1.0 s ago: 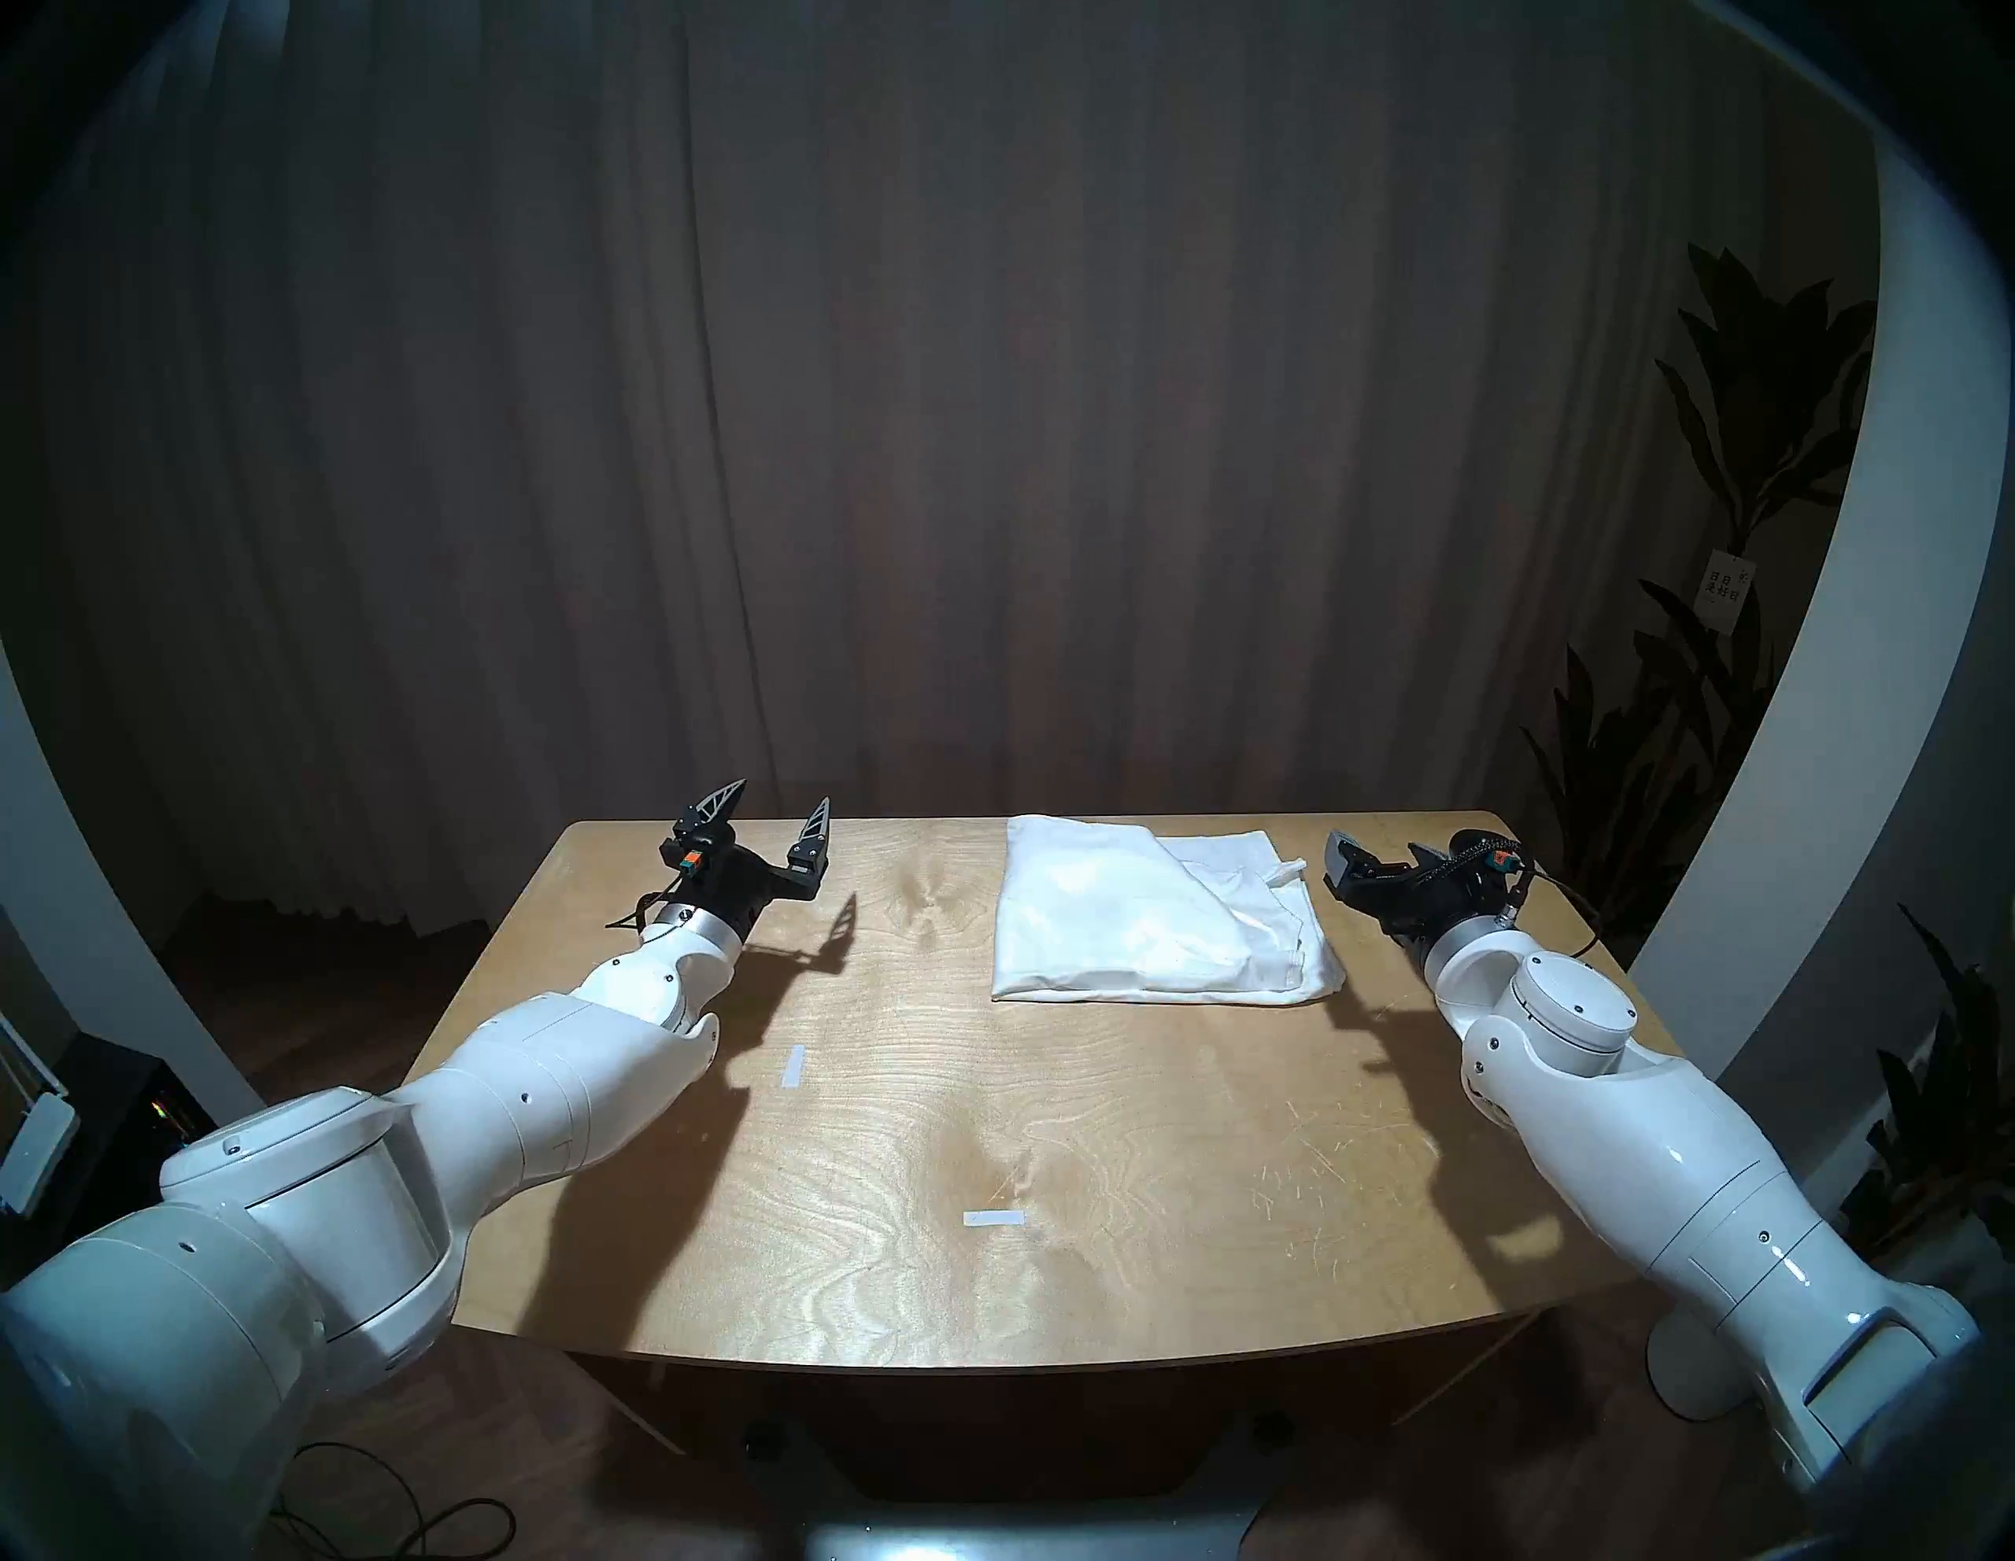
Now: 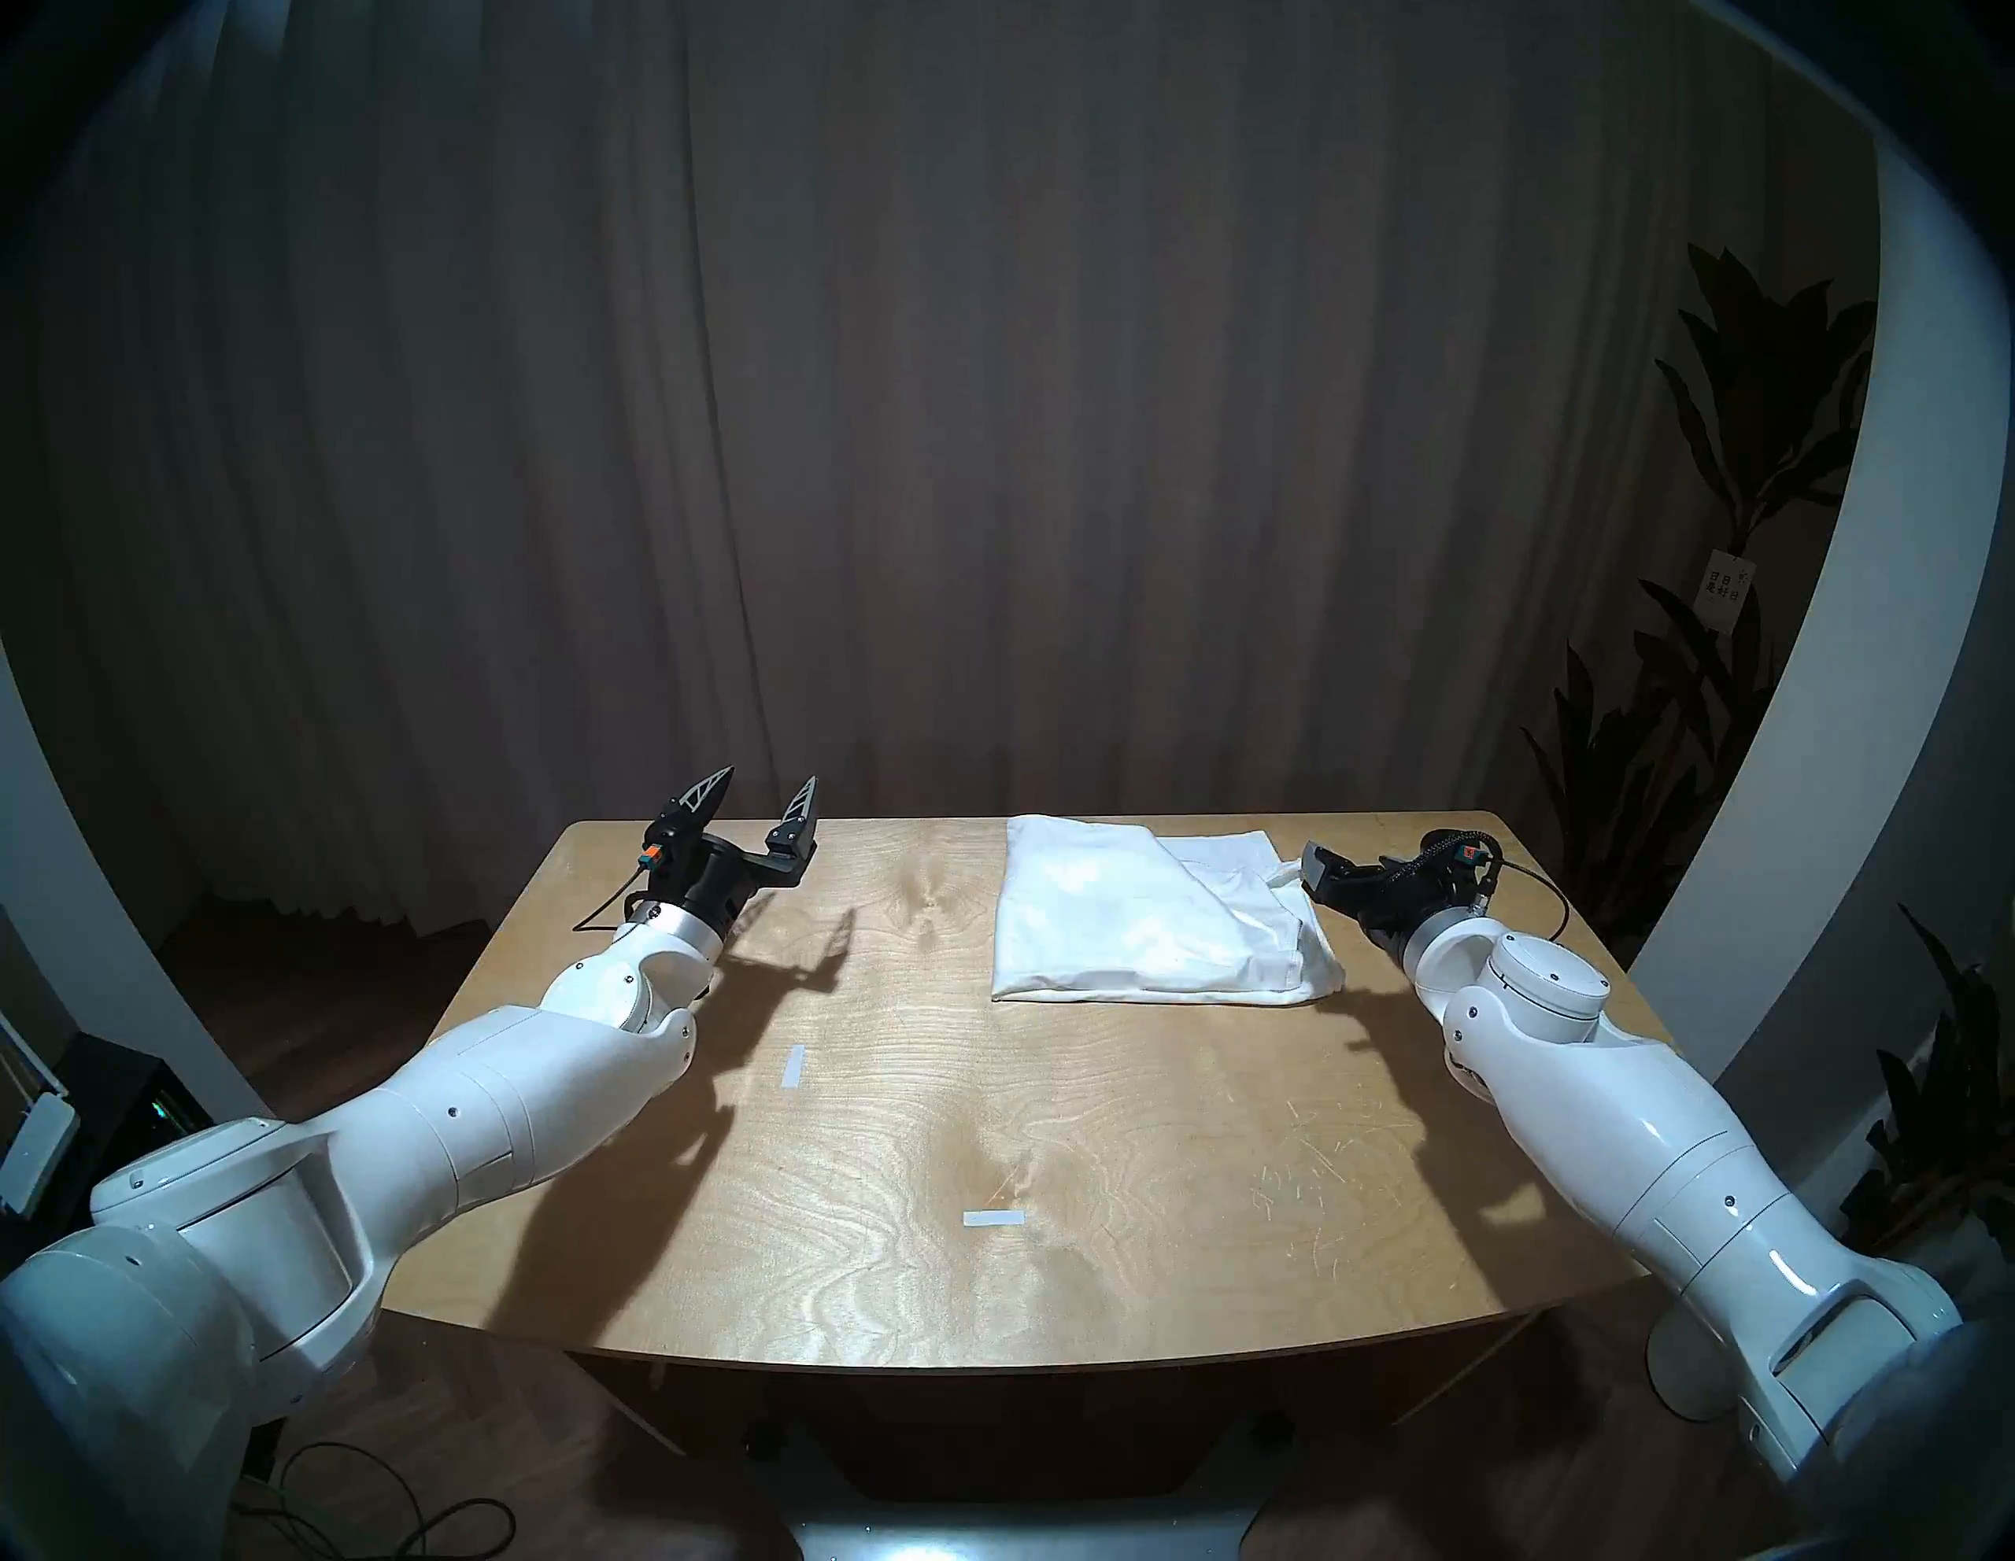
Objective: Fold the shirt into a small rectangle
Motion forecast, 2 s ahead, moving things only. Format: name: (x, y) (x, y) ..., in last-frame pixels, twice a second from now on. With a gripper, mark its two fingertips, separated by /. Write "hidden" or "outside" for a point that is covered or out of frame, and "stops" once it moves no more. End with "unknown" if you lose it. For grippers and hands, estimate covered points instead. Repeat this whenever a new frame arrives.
robot's left gripper: (738, 771)/(810, 781) (732, 808)/(802, 813) (726, 817)/(795, 815) (711, 823)/(783, 814) (705, 845)/(786, 847)

